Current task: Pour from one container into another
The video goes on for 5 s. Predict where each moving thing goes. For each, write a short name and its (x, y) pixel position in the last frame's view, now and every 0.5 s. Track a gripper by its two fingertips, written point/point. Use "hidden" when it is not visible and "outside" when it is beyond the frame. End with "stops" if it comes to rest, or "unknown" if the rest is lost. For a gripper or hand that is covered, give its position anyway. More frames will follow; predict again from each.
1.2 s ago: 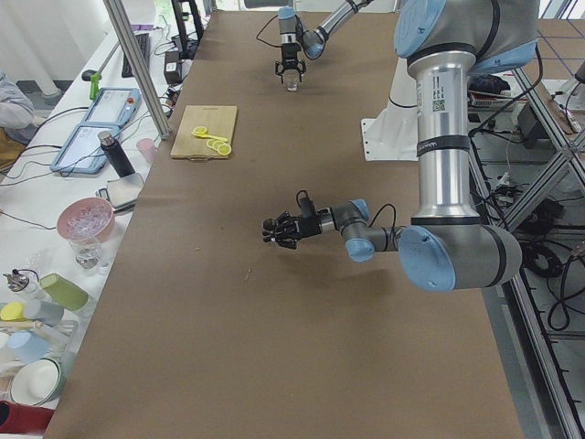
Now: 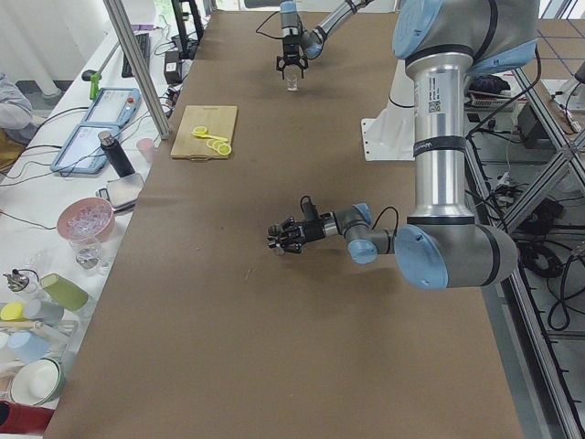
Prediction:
robot's left gripper: (269, 246)/(268, 240) (272, 250)/(270, 234) (281, 246)/(279, 224) (289, 242)/(287, 219) (290, 238)/(288, 215) (287, 222)/(283, 200) (254, 182)/(252, 165) (191, 175)/(197, 159) (179, 218)/(182, 193) (204, 289)/(205, 257) (240, 340)/(246, 303)
robot's right gripper: (303, 82)/(286, 83) (290, 77)/(271, 75) (266, 65)/(248, 60) (238, 47)/(225, 37) (230, 35)/(223, 22) (245, 31)/(243, 20) (262, 28)/(262, 19) (272, 23)/(274, 15) (278, 19)/(280, 11) stops

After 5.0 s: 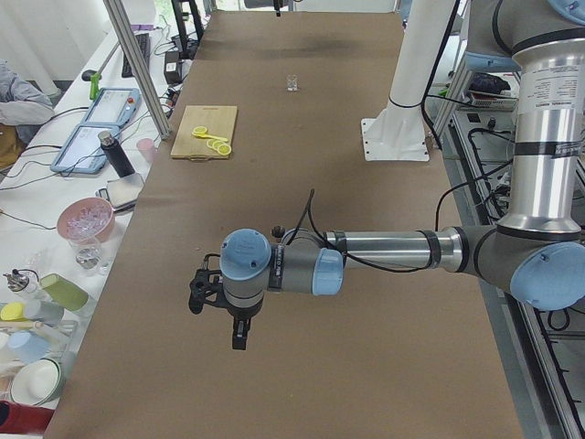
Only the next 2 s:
robot's left gripper: (239, 338)/(243, 302) (254, 343)/(261, 307) (272, 346)/(277, 309) stops

